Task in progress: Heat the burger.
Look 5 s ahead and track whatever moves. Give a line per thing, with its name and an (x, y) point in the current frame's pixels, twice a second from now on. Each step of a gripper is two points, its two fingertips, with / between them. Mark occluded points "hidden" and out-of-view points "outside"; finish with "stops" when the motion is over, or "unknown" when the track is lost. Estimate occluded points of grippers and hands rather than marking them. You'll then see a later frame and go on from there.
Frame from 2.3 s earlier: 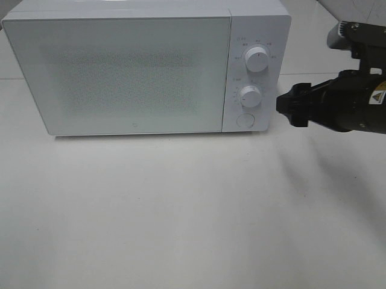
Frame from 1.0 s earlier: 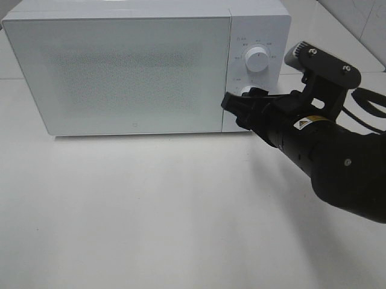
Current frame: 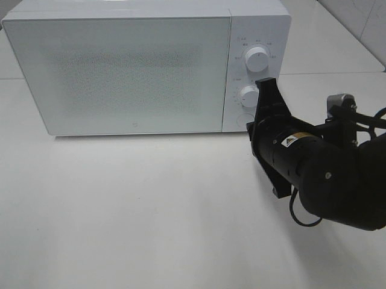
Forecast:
white microwave door: (123, 75) (123, 75) (123, 75) (123, 75) (123, 75) (123, 75) (123, 75) (123, 76) (114, 96) (93, 124) (86, 130)
right gripper: (252, 130)/(252, 124) (251, 129)/(251, 124) (250, 128)/(250, 123) (248, 126)/(248, 121) (247, 124)/(247, 119) (246, 122)/(246, 117) (245, 122)/(245, 117) (244, 122)/(244, 118) (243, 123)/(243, 118) (243, 124)/(242, 119) (240, 130)/(239, 125)

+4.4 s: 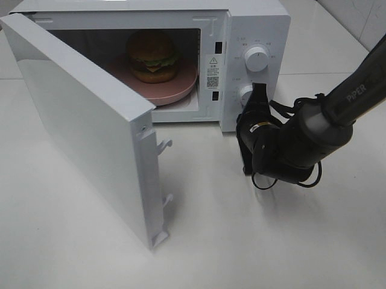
white microwave door: (95, 123) (87, 129) (79, 134) (75, 137) stops
right gripper: (243, 123)/(243, 118) (240, 129)/(239, 124) (237, 134)/(236, 130) (235, 139)/(229, 133) (233, 142)/(218, 133) (251, 146)/(233, 134) (283, 150)/(265, 137) (296, 132)/(272, 120) (283, 133)/(260, 124) (251, 119)/(235, 109) (220, 110)/(208, 98)

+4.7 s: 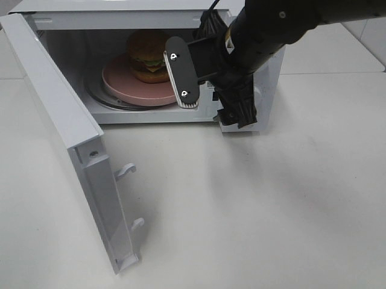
pink plate: (150, 79) (150, 79) (150, 79) (150, 79) (150, 79) (150, 80) (149, 82) (149, 84) (146, 92) (144, 94) (141, 89)
burger: (153, 56) (153, 56) (153, 56) (153, 56) (153, 56) (153, 57) (153, 58) (153, 60) (149, 67) (144, 67) (141, 62)
right gripper: (230, 111)/(217, 101) (211, 109)/(200, 96) (191, 108)/(184, 92) (180, 107)/(175, 90) (176, 106)/(173, 90) (175, 105)/(173, 91) (174, 103)/(173, 93) (174, 102)/(172, 94) (175, 108)/(173, 101) (178, 108)/(176, 101) (183, 102)/(181, 95)

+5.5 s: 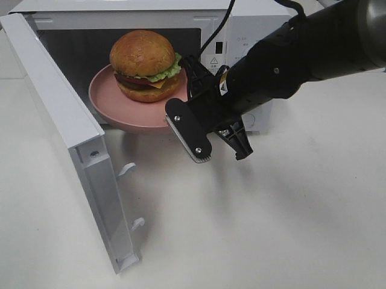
pink plate: (145, 96) (166, 111) (209, 120) (253, 129) (302, 142) (355, 141) (385, 126) hidden hidden hidden hidden
burger: (145, 66) (165, 79) (208, 85) (252, 90) (304, 102) (357, 104) (385, 91) hidden hidden hidden hidden
right gripper: (192, 109)/(190, 102) (214, 125)/(212, 117) (265, 138)/(263, 130) (316, 152)/(314, 143) (361, 166)/(360, 157) (385, 176)/(385, 167) outside outside (385, 194)/(381, 179) (384, 198)/(380, 184) (383, 207)/(379, 193)

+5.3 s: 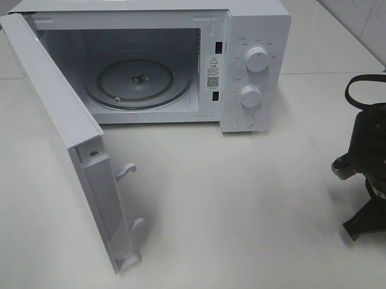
right gripper: (384, 213)/(379, 198) (385, 213)/(381, 190) (385, 199)/(381, 170) outside outside outside outside outside outside outside outside

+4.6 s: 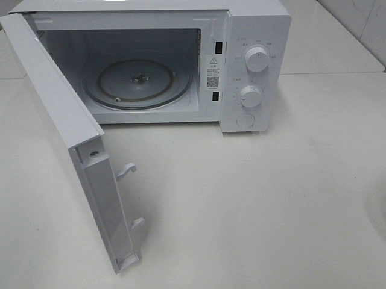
white microwave door: (75, 137) (75, 137) (75, 137) (75, 137) (75, 137) (75, 137) (75, 137) (75, 137) (91, 125) (113, 105) (122, 87)
left gripper: outside outside outside outside outside outside outside (20, 98)/(22, 105) (50, 106)/(51, 114) (78, 99)/(79, 106) (107, 87)/(108, 94)

